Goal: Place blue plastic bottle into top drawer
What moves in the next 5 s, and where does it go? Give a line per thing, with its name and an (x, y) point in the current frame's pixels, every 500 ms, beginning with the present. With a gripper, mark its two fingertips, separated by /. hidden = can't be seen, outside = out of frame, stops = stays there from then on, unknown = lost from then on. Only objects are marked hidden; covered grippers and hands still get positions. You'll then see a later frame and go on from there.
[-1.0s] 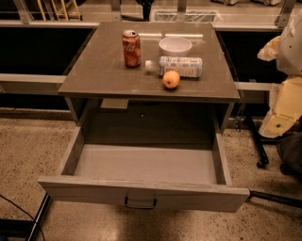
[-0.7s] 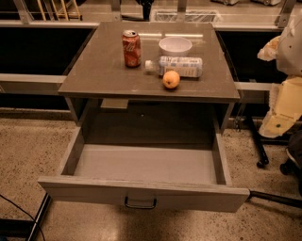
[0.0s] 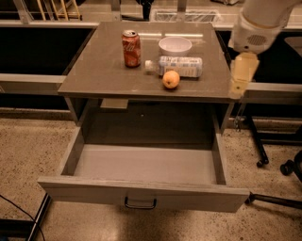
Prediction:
clear plastic bottle with blue label: (175, 67) (175, 67) (175, 67) (175, 67) (175, 67) (174, 67) (173, 66) (172, 61) (172, 49) (170, 48) (170, 56)
robot gripper with yellow fingers: (235, 97)/(231, 45) (217, 95)/(213, 50) (212, 94)/(209, 51) (205, 91)/(202, 51) (197, 89)/(195, 52) (192, 86)/(190, 55) (190, 80)/(190, 64) (189, 76)/(189, 60) (190, 66)/(191, 50) (189, 64)/(190, 48) (191, 70)/(191, 53)

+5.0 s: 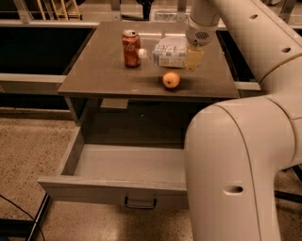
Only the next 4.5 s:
clear plastic bottle with blue label: (170, 56) (166, 60) (166, 69) (168, 81) (170, 92) (169, 111) (166, 127) (165, 134) (162, 140) (164, 149)
robot gripper with yellow fingers: (191, 70)/(191, 53) (188, 73)/(188, 56) (189, 83)/(189, 65) (192, 96)/(191, 78) (194, 109)/(194, 90) (190, 128)/(191, 110) (184, 144)/(186, 126) (183, 150)/(184, 133) (180, 155)/(181, 138) (184, 165)/(179, 130)

